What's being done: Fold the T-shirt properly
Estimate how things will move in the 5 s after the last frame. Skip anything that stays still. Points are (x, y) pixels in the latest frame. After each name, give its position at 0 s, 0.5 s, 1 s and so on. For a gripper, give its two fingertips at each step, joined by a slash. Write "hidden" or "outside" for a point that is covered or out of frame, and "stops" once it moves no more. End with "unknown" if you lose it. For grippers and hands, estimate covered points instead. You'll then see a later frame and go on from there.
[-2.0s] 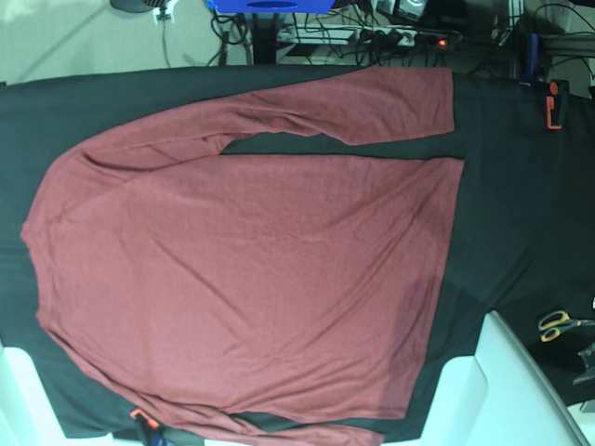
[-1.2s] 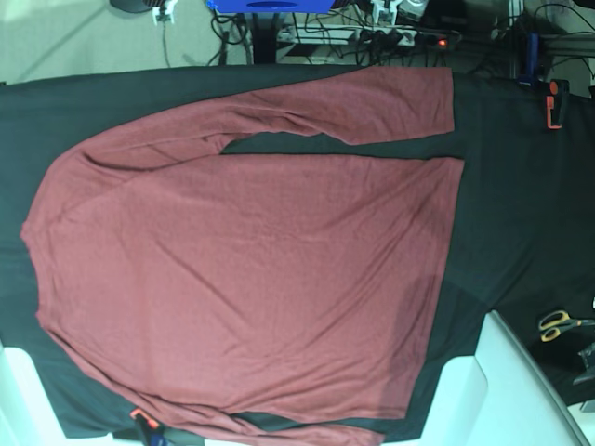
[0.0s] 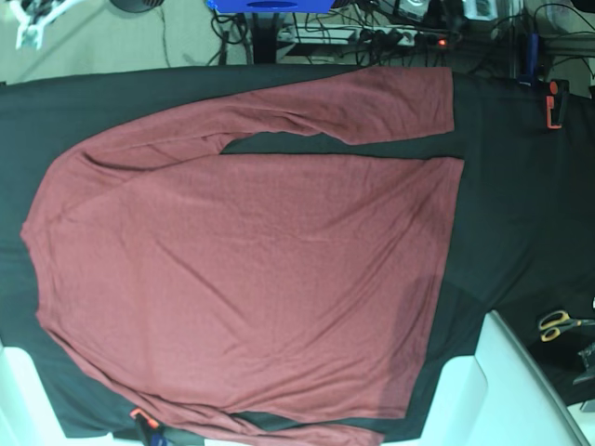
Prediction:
dark red long-sleeved T-shirt: (245, 258) (245, 258) (245, 258) (245, 258) (245, 258) (245, 258) (245, 258) (245, 259) (244, 261) (242, 265) (240, 274)
robot's left gripper: (454, 27)/(454, 27) (485, 65)/(458, 64) (464, 52)/(441, 56) (457, 40)/(439, 48) (500, 64)/(483, 73) (489, 99)/(471, 107) (468, 101)/(451, 108) (440, 103)/(423, 108) (417, 110)/(416, 110) (387, 165)/(386, 165) (379, 265)/(378, 265)
robot's right gripper: (49, 24)/(49, 24) (110, 104)/(63, 104) (121, 135)/(66, 136) (120, 149)/(67, 149) (116, 142)/(63, 142) stops

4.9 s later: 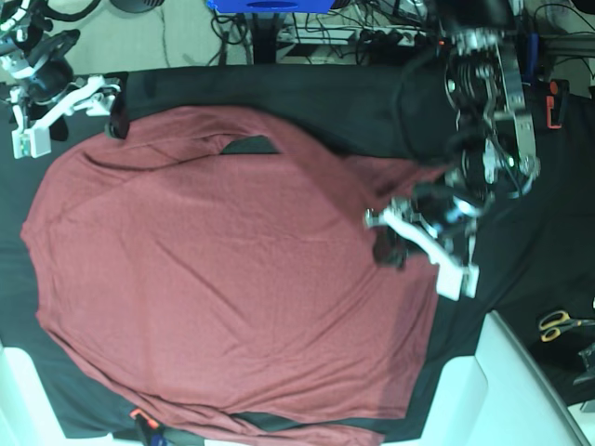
robot's left gripper: (380, 255)/(379, 255) (382, 303)/(380, 304) (348, 356)/(347, 356) (328, 371)/(327, 372) (347, 335)/(346, 336) (395, 357)/(355, 373) (460, 256)/(418, 264) (469, 179)/(439, 194) (443, 136)/(431, 151) (425, 152)/(415, 168) (444, 141)/(436, 157)
robot's right gripper: (118, 142)/(65, 142) (118, 142)/(66, 142) (118, 147)/(66, 147) (118, 156)/(67, 154) (118, 159)/(67, 157) (118, 157)/(67, 155) (98, 184)/(54, 171) (36, 184)/(22, 151) (41, 201)/(36, 164) (58, 219)/(52, 182) (60, 221)/(56, 188)

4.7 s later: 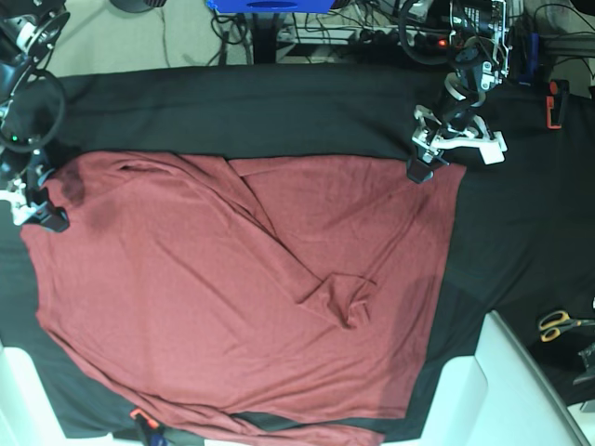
dark red long-sleeved T-shirt: (241, 283) (241, 283) (241, 283) (241, 283) (240, 282) (239, 280) (238, 277) (236, 263) (235, 252) (234, 251) (234, 259)
robot's left gripper: (425, 154)/(415, 171) (460, 146)/(452, 164) (458, 163)/(450, 181) (439, 177)/(430, 194) (439, 176)/(429, 192) (432, 184)/(432, 185) (444, 189)/(443, 189) (451, 174)/(451, 175) (476, 143)/(475, 144) (464, 172)/(464, 172) (467, 198)/(467, 199)
robot's right gripper: (59, 226)/(55, 189) (61, 222)/(57, 187) (61, 222)/(58, 187) (57, 231)/(55, 195) (58, 232)/(60, 205) (64, 206)/(64, 205) (54, 176)/(54, 175) (34, 161)/(34, 160) (27, 133)/(27, 132) (43, 172)/(43, 172) (48, 194)/(48, 193)

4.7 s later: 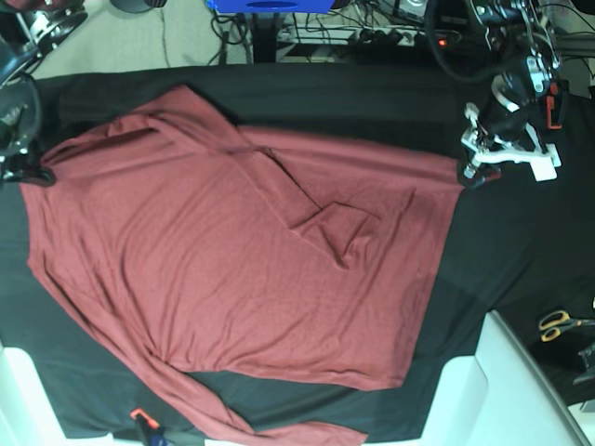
dark red long-sleeved T-shirt: (233, 255) (234, 262) (235, 269) (236, 275) (236, 280) (236, 284) stops
robot's left gripper: (468, 183)/(468, 184) (455, 202)/(455, 203) (452, 220)/(452, 221) (447, 239)/(447, 240) (444, 251)/(443, 252) (447, 270)/(446, 271) (440, 270)/(439, 271) (447, 278)/(447, 279) (465, 259)/(449, 304) (508, 208)/(486, 240) (519, 167)/(519, 168)
robot's right gripper: (46, 184)/(46, 183) (54, 196)/(54, 195) (55, 209)/(56, 208) (58, 223)/(58, 222) (46, 230)/(46, 230) (41, 235)/(41, 234) (39, 238)/(39, 237) (36, 253)/(42, 223) (30, 261)/(40, 233) (72, 213)/(80, 185) (167, 181)/(172, 152)

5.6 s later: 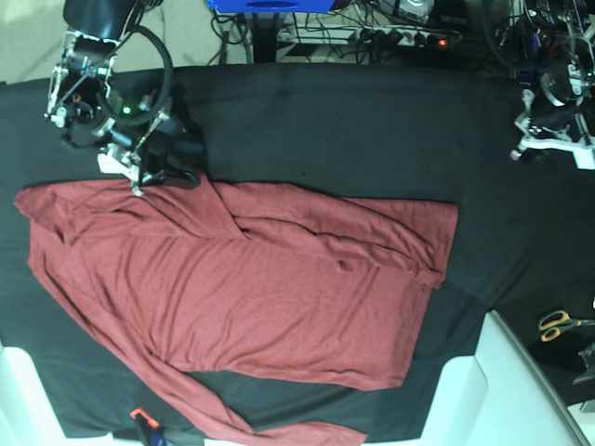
robot's left gripper: (528, 160)/(527, 160) (542, 155)/(541, 155) (540, 155)/(540, 155) (540, 155)/(540, 155) (539, 154)/(539, 155) (535, 153)/(535, 153) (530, 151)/(530, 151) stops
robot's right gripper: (186, 186)/(190, 157) (188, 191)/(191, 176) (182, 185)/(183, 182) (187, 183)/(187, 181) (176, 221)/(176, 220) (145, 258)/(145, 256) (147, 278)/(147, 277) (156, 276)/(156, 275) (173, 281)/(173, 280) (166, 306)/(158, 268) (135, 247)/(135, 246)

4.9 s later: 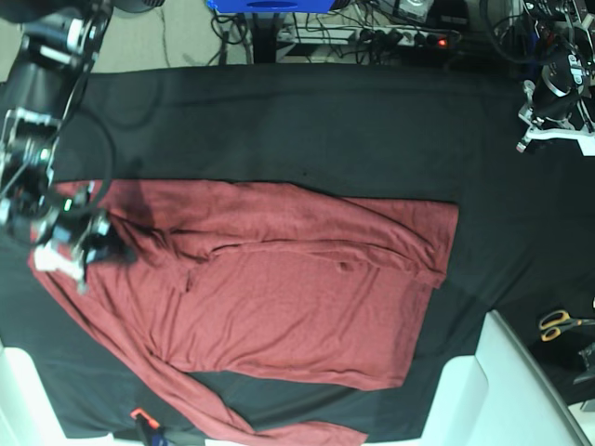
robot's left gripper: (530, 150)/(529, 150) (530, 152)/(529, 152) (530, 150)/(530, 151) (531, 150)/(530, 151) (530, 150)/(530, 150) (530, 151)/(530, 151) (537, 144)/(525, 161) stops
robot's right gripper: (129, 263)/(129, 263) (126, 218)/(126, 217) (103, 203)/(103, 203) (92, 217)/(92, 216) (78, 224)/(78, 224) (67, 263)/(67, 263) (9, 230)/(9, 230) (54, 164)/(54, 163) (20, 191)/(20, 191) (34, 179)/(35, 179) (22, 172)/(22, 171)

